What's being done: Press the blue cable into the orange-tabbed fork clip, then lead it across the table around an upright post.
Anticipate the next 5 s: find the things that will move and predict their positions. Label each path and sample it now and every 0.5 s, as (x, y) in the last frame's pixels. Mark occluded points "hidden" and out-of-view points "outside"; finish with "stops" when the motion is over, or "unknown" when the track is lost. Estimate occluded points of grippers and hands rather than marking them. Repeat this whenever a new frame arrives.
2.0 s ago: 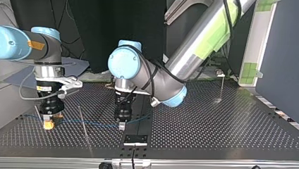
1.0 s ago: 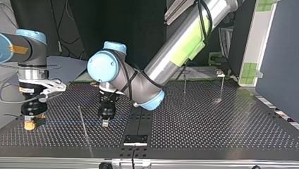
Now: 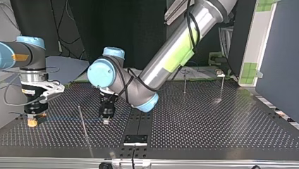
blue cable: (96, 119) (98, 117) (100, 115) (102, 116) (105, 116) (107, 116) (110, 114) (111, 112) (111, 112) (112, 112) (114, 111)
robot's left gripper: (106, 123) (109, 117) (113, 116) (114, 117) (118, 118) (119, 117) (119, 114) (120, 112) stops
robot's right gripper: (37, 120) (38, 119) (39, 117) (41, 112) (56, 105) (64, 98) (71, 89) (69, 81) (65, 77) (69, 75) (72, 74)

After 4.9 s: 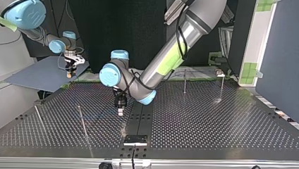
blue cable: (114, 112) (115, 111) (116, 110) (116, 108) (116, 107) (116, 105) (116, 103) (116, 105) stops
robot's left gripper: (121, 112) (123, 111) (124, 110) (123, 110) (123, 111) (118, 108) (117, 105) (118, 107) (111, 108) (102, 104) (97, 94)
robot's right gripper: (71, 75) (76, 69) (76, 68) (75, 69) (77, 69) (77, 68) (78, 68) stops

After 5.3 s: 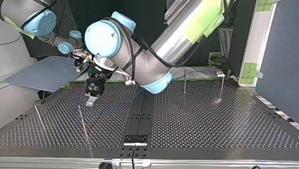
robot's left gripper: (89, 100) (95, 101) (100, 101) (97, 100) (98, 102) (99, 101) (97, 100) (95, 101) (100, 99) (102, 94) (101, 93)

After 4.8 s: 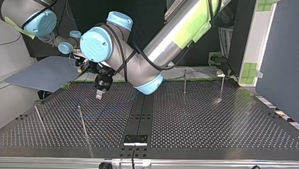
robot's left gripper: (101, 94) (106, 98) (120, 108) (125, 106) (128, 97) (132, 88) (139, 76) (149, 65) (156, 53) (159, 49) (165, 45)

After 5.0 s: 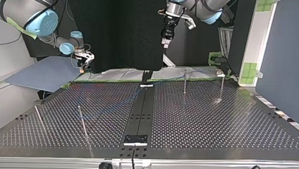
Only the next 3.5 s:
robot's left gripper: (165, 45) (166, 49) stops

